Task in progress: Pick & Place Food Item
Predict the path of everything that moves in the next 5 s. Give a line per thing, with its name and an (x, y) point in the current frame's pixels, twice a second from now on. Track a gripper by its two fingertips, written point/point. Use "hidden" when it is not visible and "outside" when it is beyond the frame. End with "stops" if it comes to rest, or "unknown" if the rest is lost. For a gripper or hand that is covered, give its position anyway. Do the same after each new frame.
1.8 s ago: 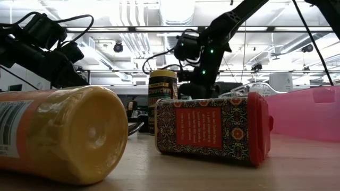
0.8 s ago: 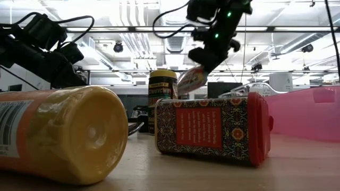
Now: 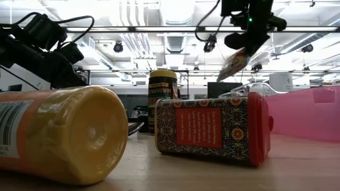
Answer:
clear snack packet with colorful print: (234, 65) (261, 75) (277, 84) (280, 89) (282, 92) stops
robot's right gripper: (250, 56)/(251, 56) (277, 63)/(277, 63) (292, 75)/(293, 74) (289, 84)/(290, 84) (285, 87)/(292, 82) (282, 89)/(294, 80) (273, 80)/(285, 73) (245, 61)/(257, 57) (201, 35)/(206, 40) (199, 30)/(200, 36) (199, 30)/(200, 37)

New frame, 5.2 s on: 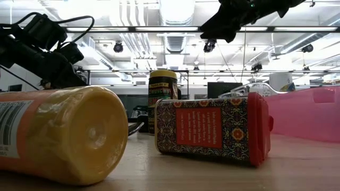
robot's left gripper: (96, 97)/(92, 92) (96, 97)/(92, 92) (97, 96)/(102, 78) (86, 105)/(98, 88) (50, 85)/(71, 70) outside outside outside outside outside outside

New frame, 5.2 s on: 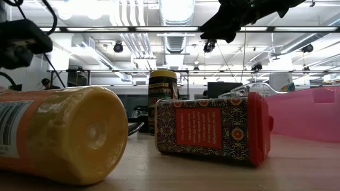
red ramen noodle packet: (5, 102) (31, 79) (73, 64) (104, 60) (143, 65) (176, 78) (196, 97) hidden hidden hidden hidden
robot's left gripper: outside (33, 73)/(33, 73) (81, 45)/(81, 45) (109, 39)/(109, 39) (147, 46)/(147, 46) (177, 61)/(177, 61) (200, 84)/(200, 84) (201, 92)/(201, 91) (198, 94)/(206, 88) (198, 94)/(208, 86) (189, 72)/(196, 62)

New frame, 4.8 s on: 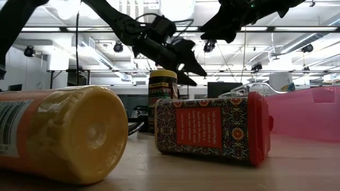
robot's left gripper: (196, 83)/(205, 73) (169, 57)/(173, 46) (132, 38)/(130, 27) (106, 27)/(99, 13) (90, 16)/(81, 2) (87, 24)/(77, 10) (87, 24)/(77, 10) (87, 24)/(77, 11) (89, 44)/(79, 33) (85, 89)/(75, 83) (82, 96)/(73, 91)
robot's right gripper: (200, 31)/(200, 38) (199, 31)/(200, 38) (199, 31)/(200, 38) (199, 31)/(200, 38) (199, 31)/(200, 38) (199, 31)/(200, 38) (199, 31)/(200, 38) (200, 24)/(201, 33) (200, 23)/(200, 31) (197, 29)/(199, 38) (191, 59)/(197, 62)

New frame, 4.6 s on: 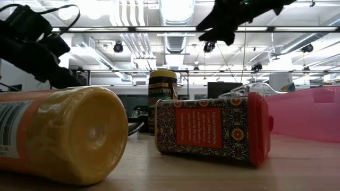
robot's left gripper: (85, 90)/(76, 84) (82, 97)/(73, 91) stops
robot's right gripper: (195, 30)/(198, 39) (189, 64)/(196, 66) (193, 90)/(202, 91) (194, 105)/(202, 104) (195, 116)/(203, 115) (195, 116)/(201, 115) (196, 116)/(196, 116) (192, 111)/(193, 111) (190, 89)/(191, 89) (189, 93)/(189, 93) (185, 93)/(190, 95)

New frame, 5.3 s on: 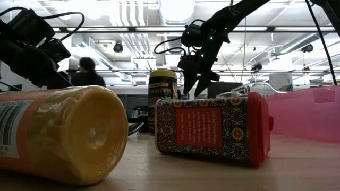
red ramen noodle packet: hidden hidden hidden hidden hidden hidden hidden hidden hidden (200, 98) (200, 84)
robot's right gripper: (184, 94)/(194, 96) (187, 105)/(199, 105) (189, 111)/(201, 111) (188, 110)/(198, 109) (184, 102)/(192, 101) (187, 116)/(195, 113) (189, 119)/(198, 117) (191, 118)/(194, 118) (189, 116)/(189, 116) (184, 93)/(184, 93) (192, 66)/(192, 66)

